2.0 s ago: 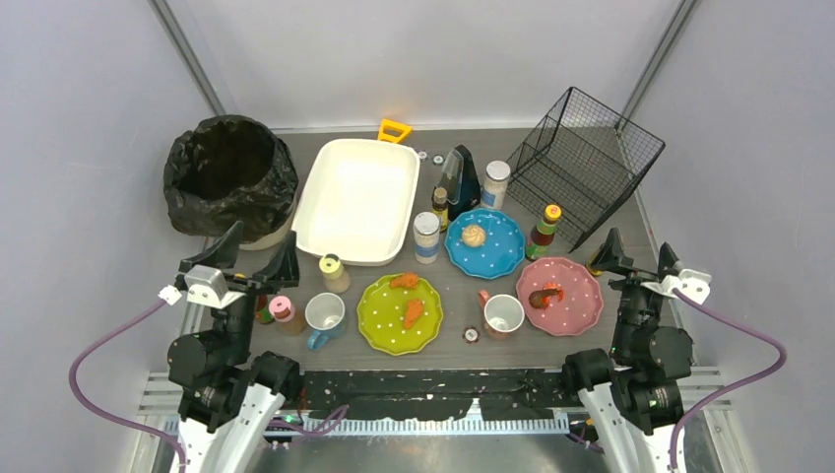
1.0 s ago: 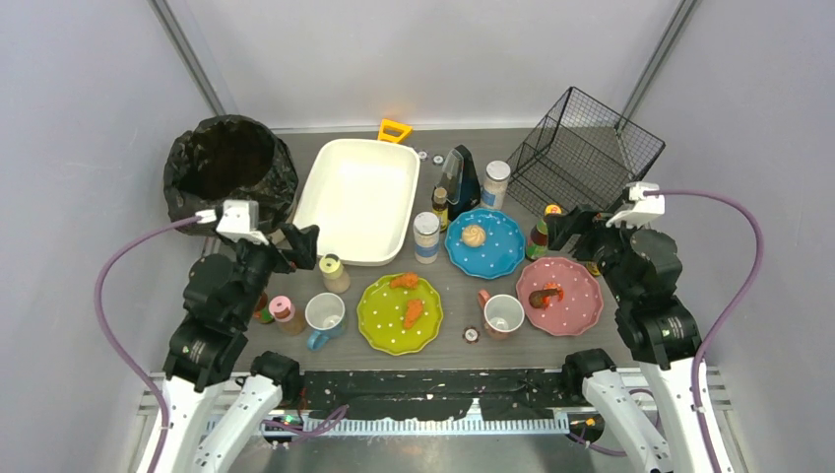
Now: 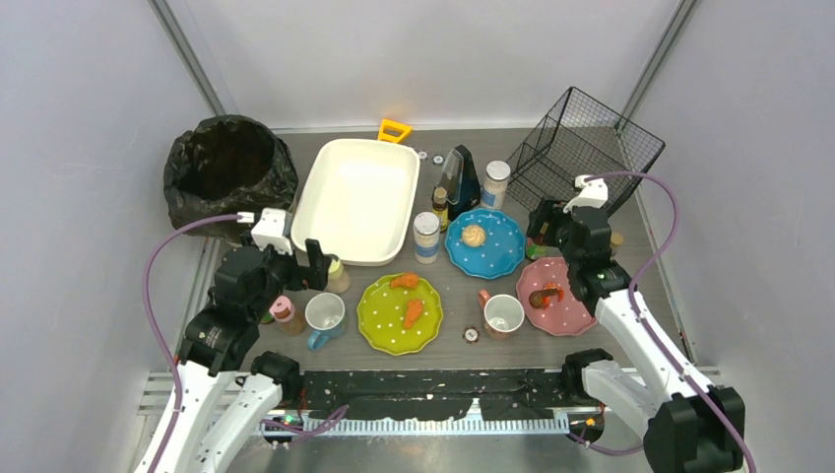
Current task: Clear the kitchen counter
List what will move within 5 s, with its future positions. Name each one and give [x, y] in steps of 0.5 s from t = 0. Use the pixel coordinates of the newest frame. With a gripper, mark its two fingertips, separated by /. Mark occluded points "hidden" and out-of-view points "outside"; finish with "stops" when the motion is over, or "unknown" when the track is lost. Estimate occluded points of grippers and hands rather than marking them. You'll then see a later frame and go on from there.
red sauce bottle with green label: [544, 230] [544, 230] [545, 228] [551, 210] [563, 171] [574, 132] [579, 110] [572, 122] [565, 133] stops
robot's right gripper: [533, 214]/[563, 219] [531, 215]/[557, 220] [539, 220]/[557, 222] [554, 180]/[573, 182] [578, 103]/[601, 105] [591, 65]/[612, 68] [574, 89]/[591, 91] [571, 91]/[588, 94] [564, 113]/[580, 115] [560, 105]/[583, 110] [556, 103]/[588, 110]

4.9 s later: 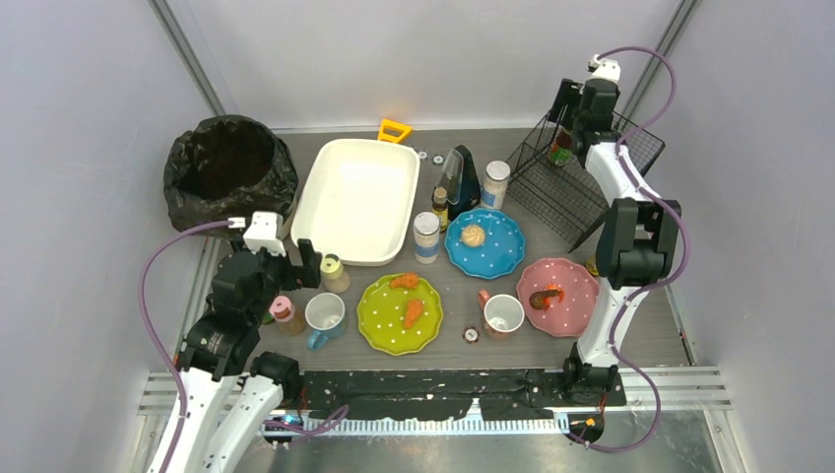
red sauce bottle with green label: [254, 299] [254, 299] [254, 299] [254, 299] [254, 299] [254, 299] [254, 299] [247, 275] [300, 253] [364, 255] [400, 247]
robot's left gripper: [277, 250]/[319, 253] [276, 250]/[319, 253] [279, 249]/[321, 254] [233, 275]/[277, 260] [214, 291]/[251, 266] [232, 283]/[256, 266] [239, 279]/[250, 271] [229, 257]/[243, 249] [290, 222]/[305, 222] [369, 224]/[382, 230] [402, 215]/[416, 220]
robot's right gripper: [556, 106]/[587, 113] [532, 96]/[574, 96] [456, 191]/[490, 179] [448, 220]/[480, 206] [458, 226]/[489, 211] [467, 226]/[500, 210] [470, 228]/[504, 212] [472, 227]/[507, 211] [463, 237]/[492, 214] [441, 257]/[463, 225] [412, 268]/[436, 234]

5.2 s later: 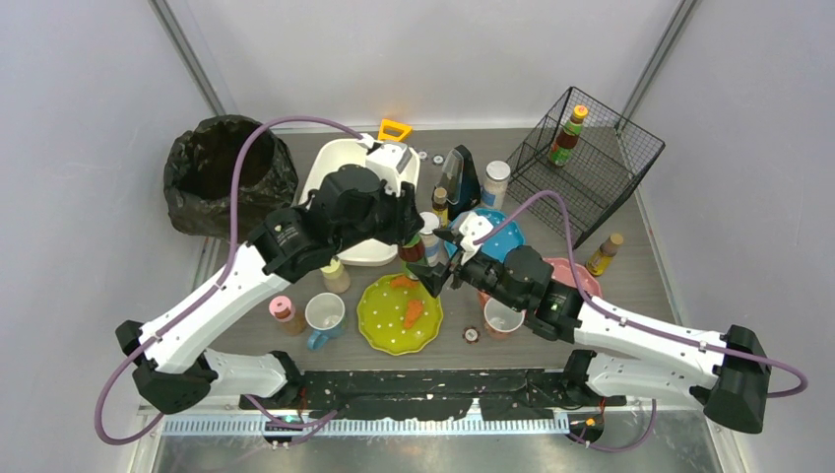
red sauce bottle with green label: [411, 244] [437, 244] [440, 247] [451, 244] [485, 211] [555, 134] [598, 115] [599, 117] [588, 143] stops
robot's left gripper: [407, 215]/[421, 220] [424, 218]/[438, 223] [426, 218]/[440, 222] [375, 180]/[421, 194] [261, 213]/[310, 215] [253, 253]/[300, 253] stops
robot's right gripper: [408, 263]/[433, 230] [401, 245]/[426, 219] [410, 234]/[426, 219] [421, 245]/[436, 230] [474, 191]/[493, 182] [552, 110]/[575, 110] [612, 80]/[632, 87] [612, 85]/[630, 92] [596, 118]/[613, 124] [590, 121]/[607, 127] [587, 120]/[605, 127]

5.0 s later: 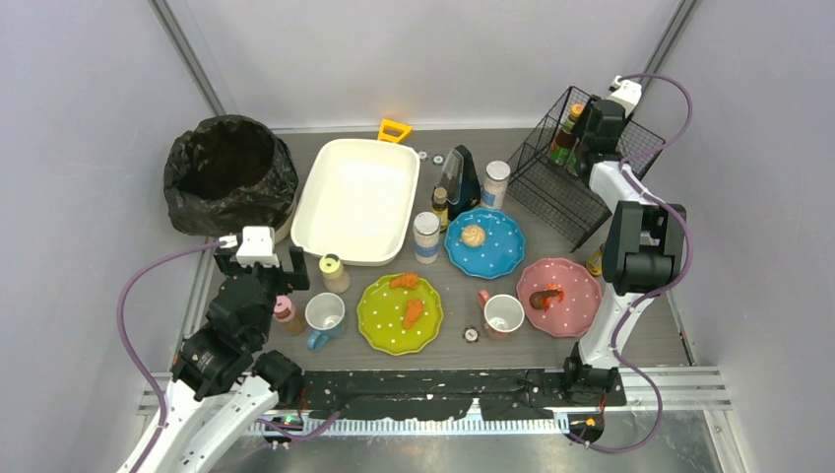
robot's right gripper: [587, 119]/[605, 127] [586, 118]/[605, 127] [589, 115]/[612, 125] [595, 123]/[609, 129] [595, 122]/[608, 127] [588, 117]/[601, 122] [592, 100]/[629, 112] [619, 136]/[660, 158] [601, 229]/[634, 249] [606, 239]/[628, 254] [607, 242]/[622, 252]

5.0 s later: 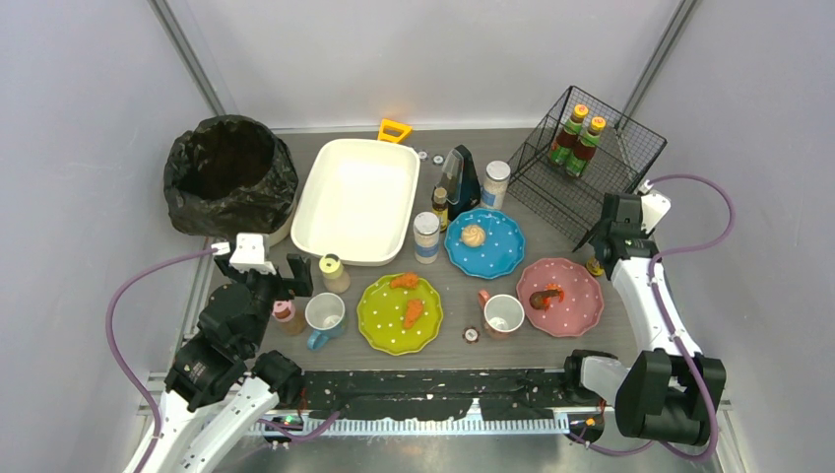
small yellow oil bottle: [603, 255] [629, 213] [631, 168] [618, 124] [612, 142] [606, 159] [601, 163] stops
robot's right gripper: [608, 243]/[621, 252] [629, 225]/[642, 234] [660, 136]/[674, 146] [631, 105]/[645, 112] [614, 135]/[627, 140] [607, 143]/[619, 148] [604, 141]/[619, 147] [604, 129]/[633, 141] [528, 130]/[569, 132] [448, 175]/[480, 168] [428, 198]/[449, 192]

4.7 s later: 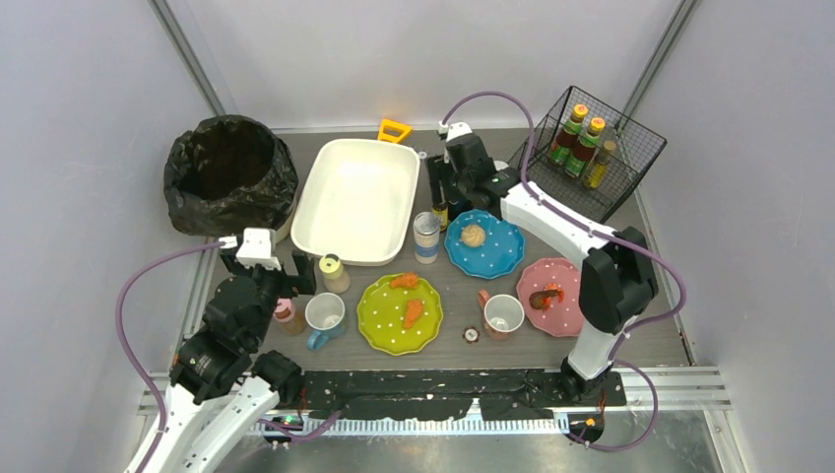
small yellow-labelled bottle: [441, 209] [441, 207] [441, 193] [494, 134] hidden [631, 144] [627, 156] [623, 164] [618, 172] stops
robot's right gripper: [433, 191]/[459, 184] [433, 198]/[443, 195] [435, 184]/[448, 180] [493, 123]/[508, 121] [626, 104]/[642, 110] [640, 123]/[653, 129] [630, 140]/[642, 146] [622, 153]/[634, 158] [620, 155]/[632, 160] [616, 149]/[638, 158] [614, 127]/[652, 144]

